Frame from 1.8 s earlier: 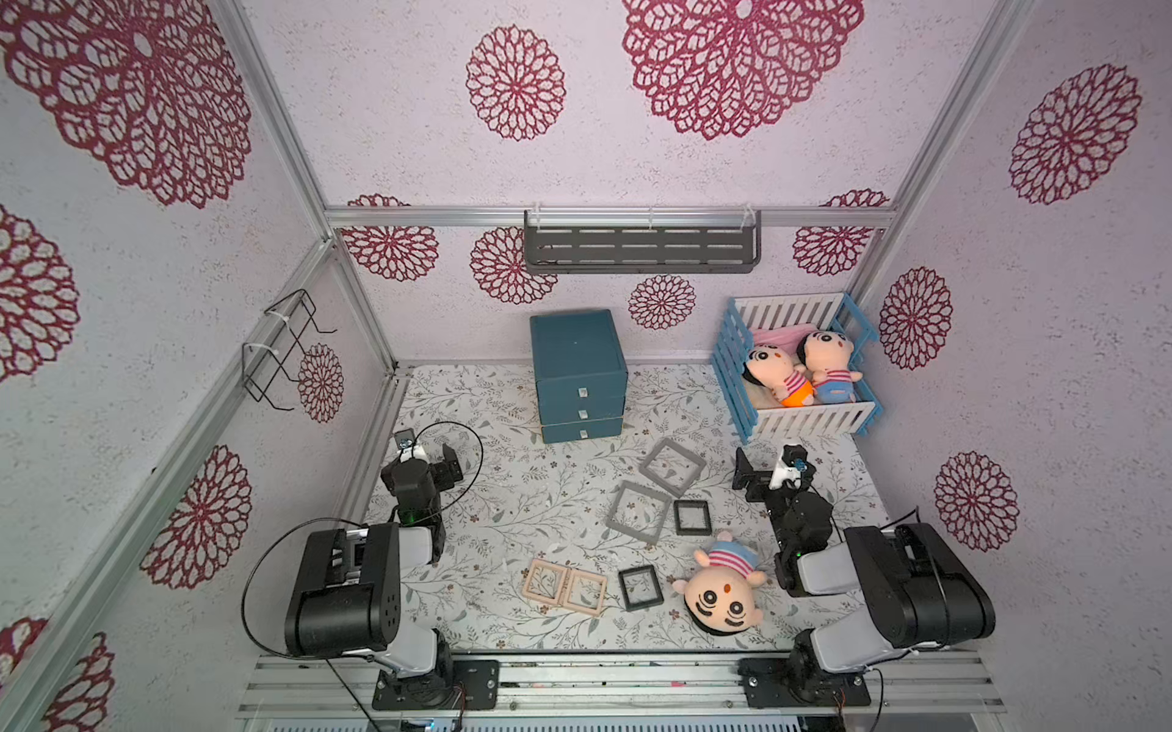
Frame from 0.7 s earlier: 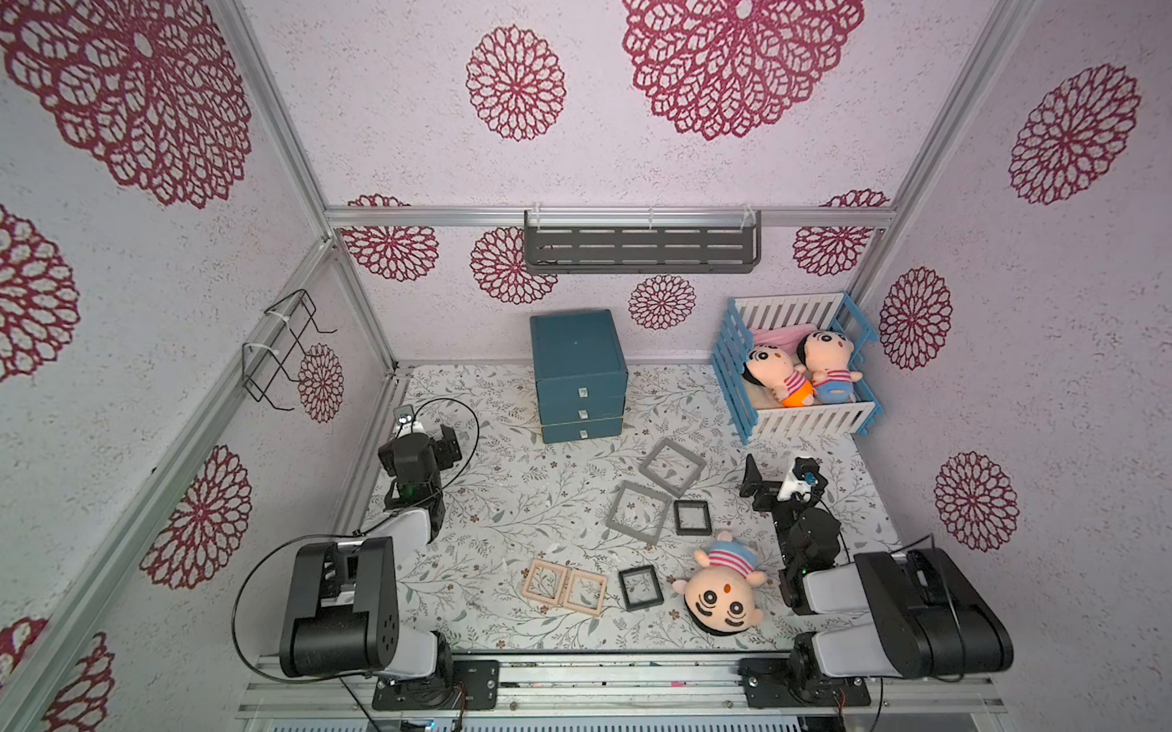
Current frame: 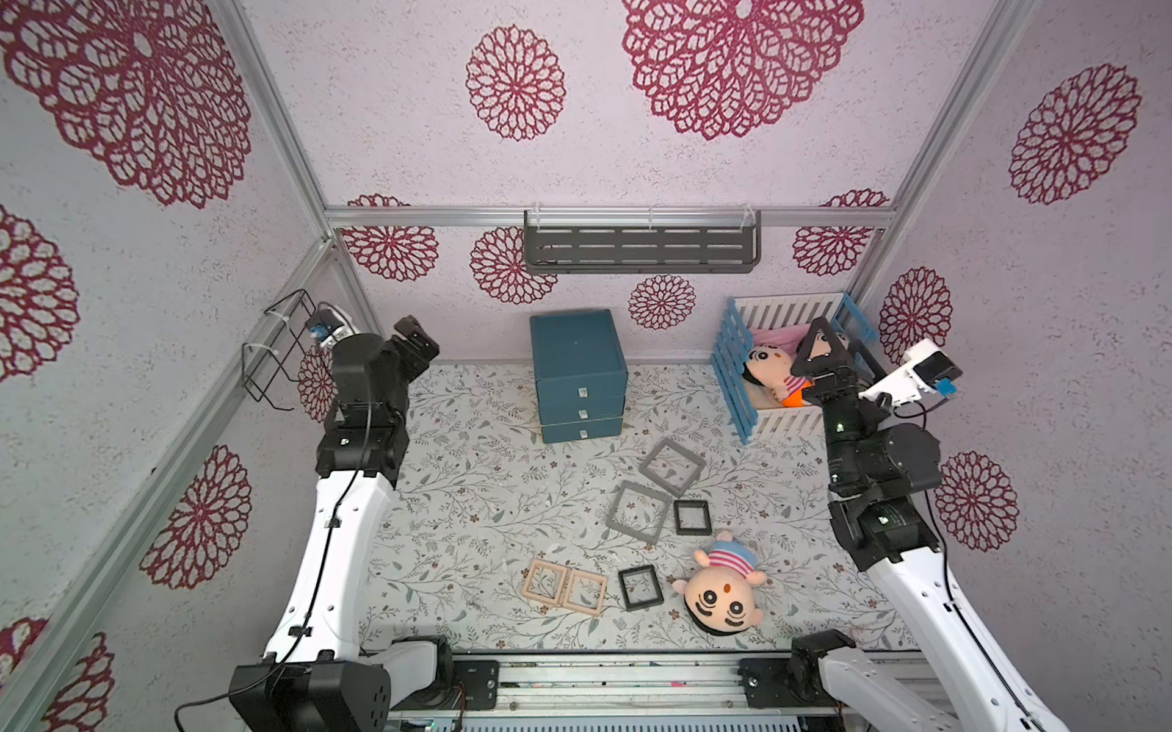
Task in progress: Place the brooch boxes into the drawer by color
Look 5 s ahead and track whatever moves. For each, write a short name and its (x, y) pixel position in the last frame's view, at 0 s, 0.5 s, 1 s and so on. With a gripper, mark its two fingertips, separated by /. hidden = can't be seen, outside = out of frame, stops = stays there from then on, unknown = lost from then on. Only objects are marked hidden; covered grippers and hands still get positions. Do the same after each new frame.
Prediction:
teal top drawer: (579, 371) (579, 371) (579, 371) (579, 371) (579, 371) (579, 371) (579, 371) (579, 371) (579, 374) (581, 382) (584, 396)
robot's left gripper: (377, 355)/(417, 321) (445, 419)/(473, 380) (494, 415)/(512, 386) (505, 391)/(519, 364) (524, 379)/(538, 354) (531, 375)/(542, 357) stops
robot's right gripper: (807, 319)/(843, 341) (692, 387)/(721, 413) (631, 408)/(645, 433) (617, 398)/(622, 423) (606, 400)/(608, 424) (589, 395)/(589, 411) (584, 389)/(583, 402) (582, 390)/(582, 394) (581, 394)/(581, 395) (584, 409)/(584, 410) (587, 429)/(587, 430)

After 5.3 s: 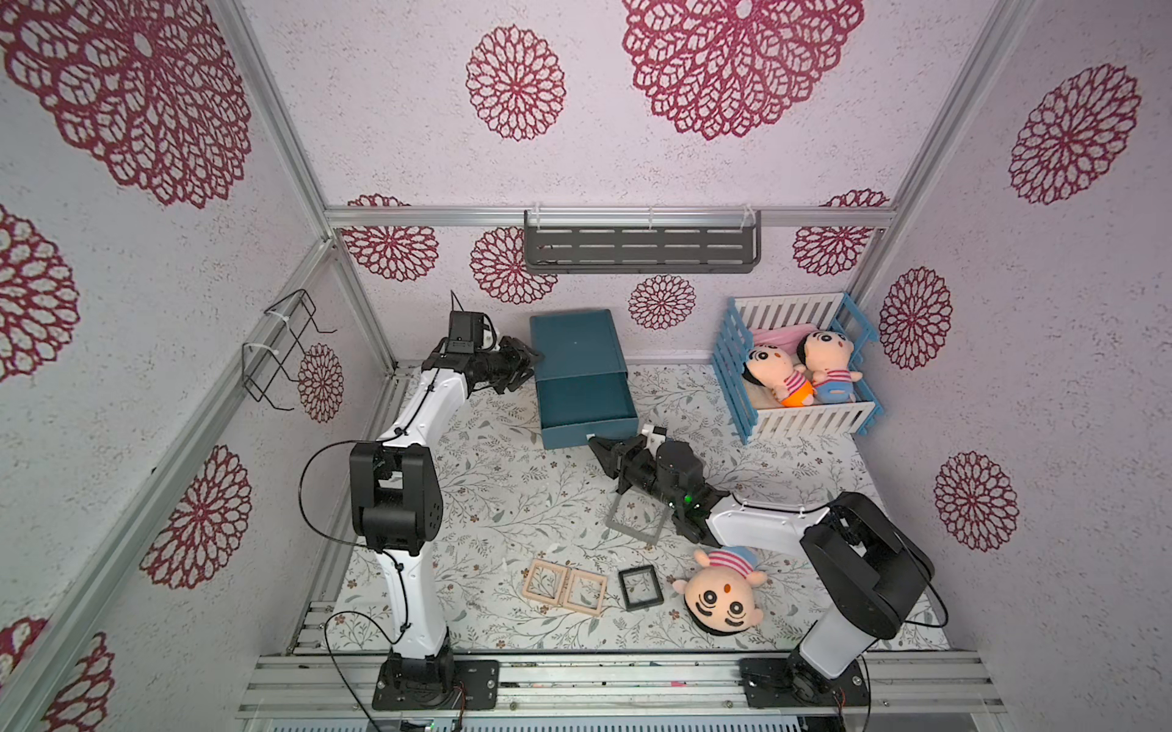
robot's left gripper: (533, 372)/(543, 356) (532, 373)/(543, 356) (523, 374)/(538, 350) (492, 375)/(512, 350) (499, 445)/(522, 427) (518, 486)/(541, 479) (545, 500)/(570, 501) (556, 497)/(586, 503) (559, 490)/(589, 496) stops
robot's right gripper: (590, 441)/(590, 442) (592, 438)/(593, 462) (611, 422)/(621, 454) (672, 415)/(691, 443) (696, 437)/(718, 452) (683, 455)/(705, 468) (688, 460)/(706, 473) (687, 462)/(702, 474) (684, 467)/(697, 477) (685, 475)/(693, 481) (691, 477)/(694, 480)

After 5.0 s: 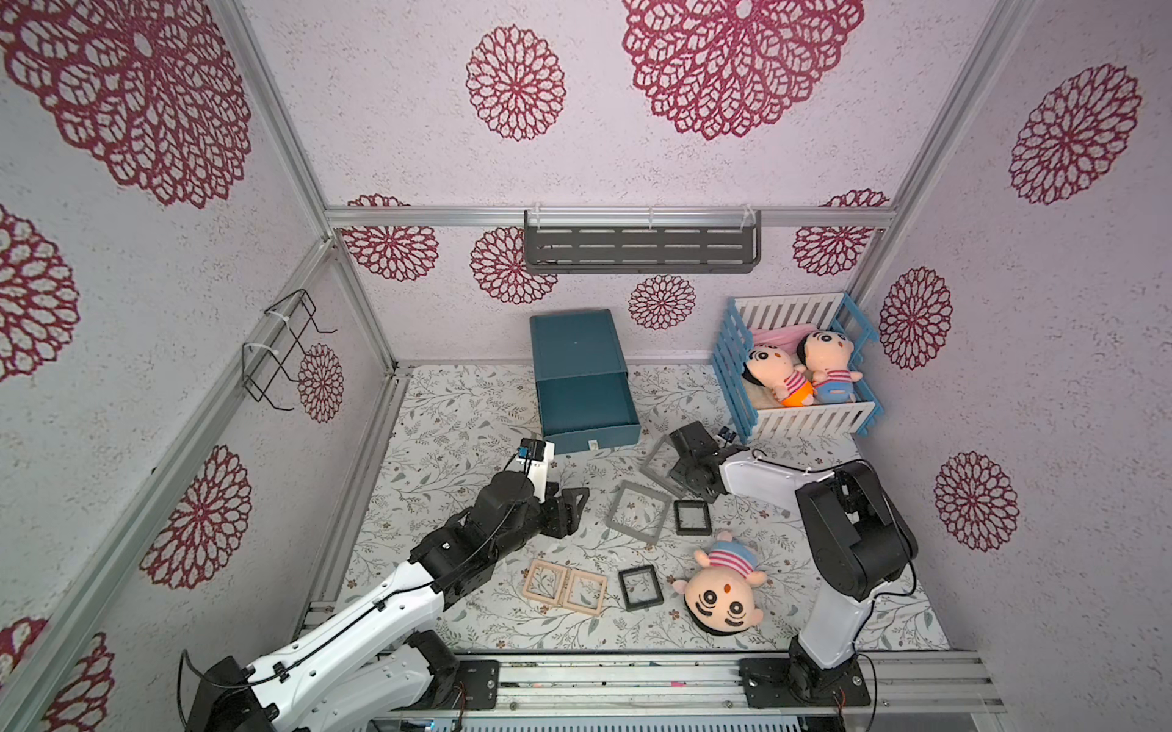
gray square brooch box: (672, 465) (679, 459) (689, 432) (698, 404) (639, 359) (601, 386) (588, 400) (587, 407) stops
robot's left gripper: (559, 487)/(589, 493) (567, 487)/(596, 493) (581, 473)/(609, 481) (581, 465)/(610, 472) (554, 455)/(586, 459) (527, 462)/(561, 462) (524, 464)/(558, 463) (524, 464)/(558, 463) (525, 465)/(559, 463) (526, 465)/(559, 463) (528, 476)/(560, 476)
robot's right gripper: (691, 477)/(694, 480) (702, 470)/(706, 472) (714, 447)/(718, 448) (723, 406)/(728, 407) (665, 359)/(670, 359) (620, 383)/(625, 383) (612, 399)/(617, 398) (613, 403)/(618, 402) (610, 404)/(617, 404) (603, 399)/(616, 399) (632, 382)/(647, 385)

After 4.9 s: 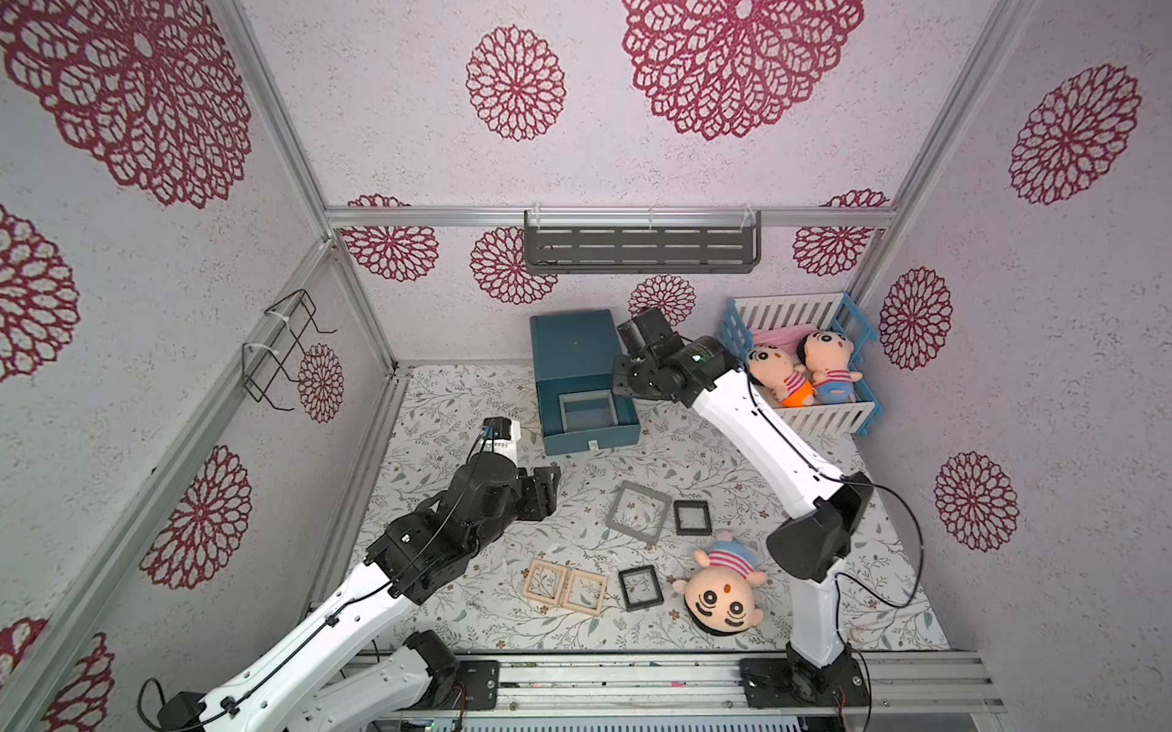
gray square brooch box: (639, 512) (639, 512) (639, 512) (639, 512) (639, 512) (639, 511) (639, 507) (648, 505) (674, 483) (671, 446) (660, 406)
robot's left gripper: (527, 472)/(560, 472) (534, 504)/(565, 508) (536, 537)/(566, 544) (532, 531)/(563, 538) (532, 529)/(563, 535) (532, 528)/(563, 535) (532, 528)/(563, 534) (534, 522)/(565, 529) (544, 507)/(576, 516) (553, 479)/(586, 487) (540, 451)/(573, 453)
robot's right gripper: (620, 379)/(634, 381) (666, 471)/(680, 477) (659, 518)/(672, 525) (652, 529)/(664, 534) (654, 531)/(665, 536) (657, 528)/(663, 531) (657, 526)/(662, 528) (670, 523)/(675, 524) (696, 499)/(701, 500) (725, 465)/(731, 466) (701, 411)/(706, 411)

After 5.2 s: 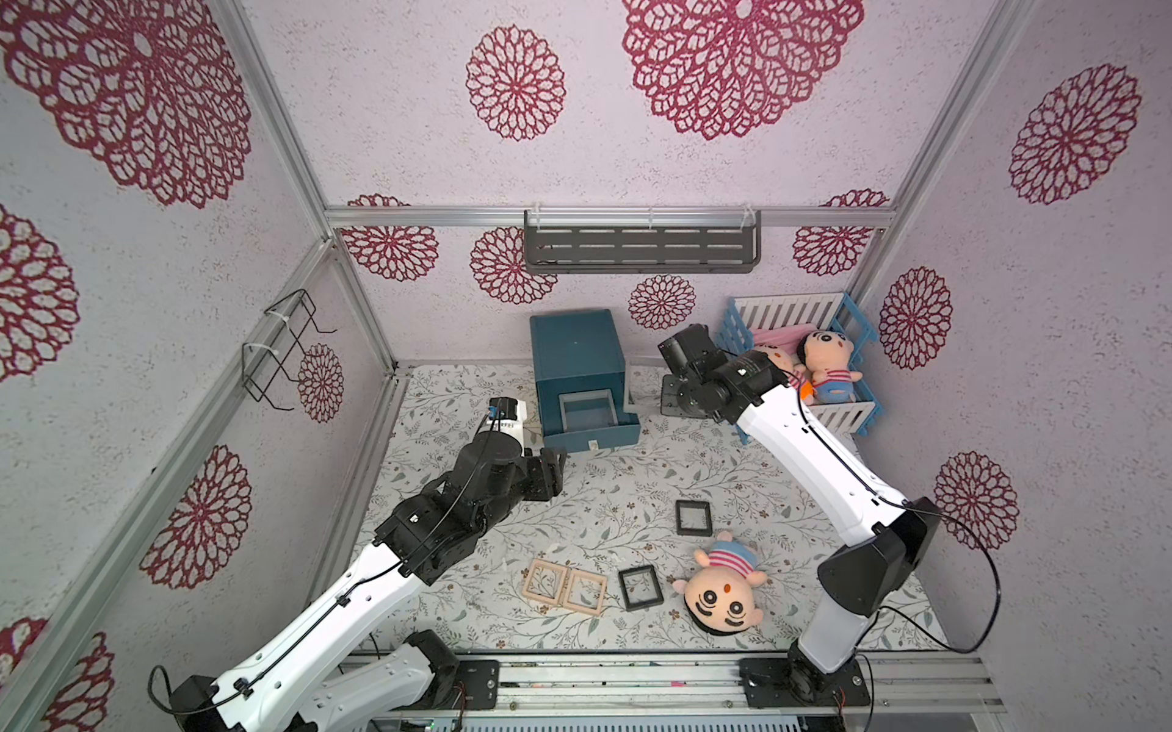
gray square brooch box: (656, 390) (604, 386) (587, 398) stops
robot's left gripper: (531, 452)/(565, 451) (511, 454)/(545, 449) (506, 457)/(541, 451) (505, 457)/(540, 451) (506, 457)/(540, 451) (507, 456)/(541, 450) (509, 459)/(544, 453) (508, 459)/(543, 452) (491, 451)/(519, 432) (503, 408)/(527, 386) (516, 376)/(537, 357)
robot's right gripper: (680, 399)/(685, 400) (629, 388)/(634, 387) (615, 404)/(620, 403) (609, 411)/(614, 411) (612, 414)/(617, 413) (608, 414)/(621, 412) (604, 412)/(624, 410) (603, 402)/(624, 401) (608, 410)/(628, 414) (609, 452)/(624, 462) (602, 455)/(612, 468)

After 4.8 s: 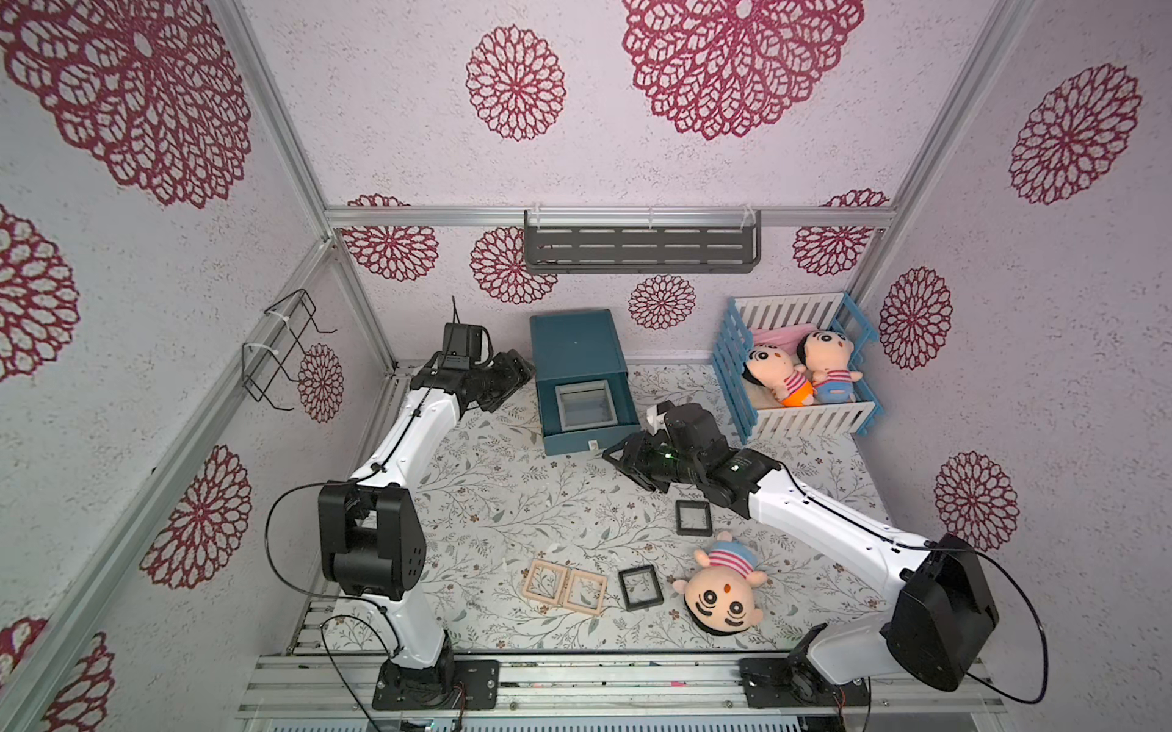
teal top drawer: (586, 410) (586, 410) (586, 410) (586, 410) (586, 410) (586, 410) (584, 401) (582, 390) (580, 379) stops
gray square brooch box: (588, 415) (588, 415) (588, 415) (588, 415) (588, 415) (588, 415) (586, 405) (584, 388) hidden hidden hidden
gray square brooch box: (586, 406) (586, 406) (586, 406) (586, 406) (586, 406) (586, 406) (584, 396) (582, 379) (580, 366) hidden hidden
robot's left gripper: (511, 390)/(533, 369) (521, 373)/(540, 356) (525, 370)/(542, 355) stops
robot's right gripper: (604, 454)/(617, 465) (602, 455)/(609, 470) (595, 440)/(596, 455) (591, 445)/(593, 458) (593, 444)/(593, 451) (593, 444)/(593, 445) (592, 432)/(592, 434) (588, 416)/(588, 418) (585, 404)/(585, 406) (583, 394)/(583, 395) (582, 390)/(582, 395)

